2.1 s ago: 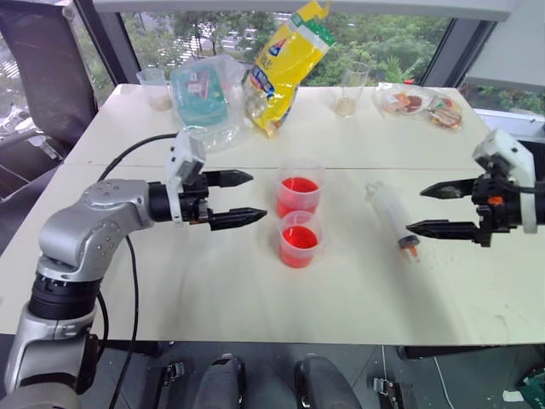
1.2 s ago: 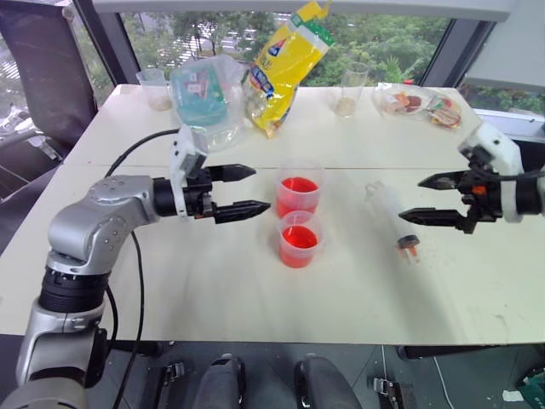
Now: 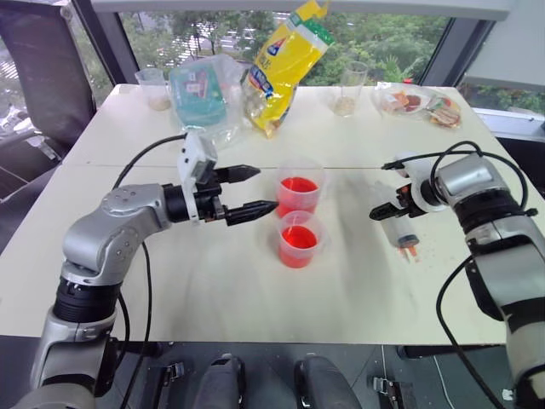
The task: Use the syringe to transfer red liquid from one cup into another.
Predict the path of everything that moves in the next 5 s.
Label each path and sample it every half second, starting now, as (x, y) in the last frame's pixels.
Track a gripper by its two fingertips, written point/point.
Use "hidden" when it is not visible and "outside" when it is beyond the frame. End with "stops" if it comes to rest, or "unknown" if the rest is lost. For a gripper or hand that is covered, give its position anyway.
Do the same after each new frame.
large clear plastic syringe: (393, 217) (393, 210) (343, 84) (310, 140) (300, 163) (298, 164) (298, 165) (297, 166) (297, 165) (297, 163) (298, 158)
left gripper: (261, 170)/(279, 204) (250, 164)/(267, 196) (241, 141)/(260, 173) (255, 121)/(275, 154) (289, 116)/(307, 150) (305, 130)/(317, 162) (306, 130)/(315, 152) (307, 130)/(313, 142) (307, 128)/(313, 133) (307, 123)/(313, 129) (307, 114)/(313, 122)
right gripper: (397, 207)/(370, 216) (388, 198)/(374, 205) (350, 65)/(326, 70) (319, 128)/(295, 134) (308, 153)/(285, 162) (307, 156)/(284, 165) (307, 156)/(284, 166) (306, 157)/(283, 166) (306, 157)/(283, 165) (306, 156)/(283, 165) (306, 152)/(283, 161)

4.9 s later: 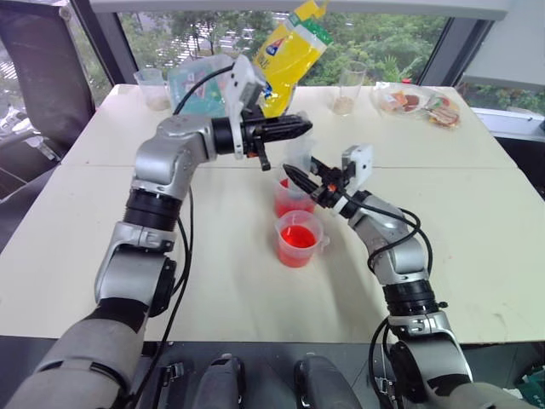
large clear plastic syringe: (297, 162) (301, 164) (305, 171) (308, 177) (305, 181) (308, 182) (305, 184) (301, 184) (302, 178) (313, 138) (393, 189)
left gripper: (307, 119)/(313, 125) (293, 111)/(303, 126) (276, 108)/(291, 132) (259, 104)/(278, 137) (286, 98)/(305, 131) (315, 124)/(320, 130) (310, 127)/(316, 132) (306, 130)/(311, 135) (286, 125)/(299, 152) (254, 135)/(270, 165) (255, 153)/(272, 183)
right gripper: (306, 156)/(283, 164) (308, 157)/(285, 168) (310, 163)/(288, 176) (313, 169)/(290, 184) (308, 174)/(286, 190) (311, 174)/(289, 190) (309, 172)/(287, 188) (305, 169)/(283, 185) (306, 162)/(283, 177) (318, 125)/(294, 137) (393, 176)/(375, 182)

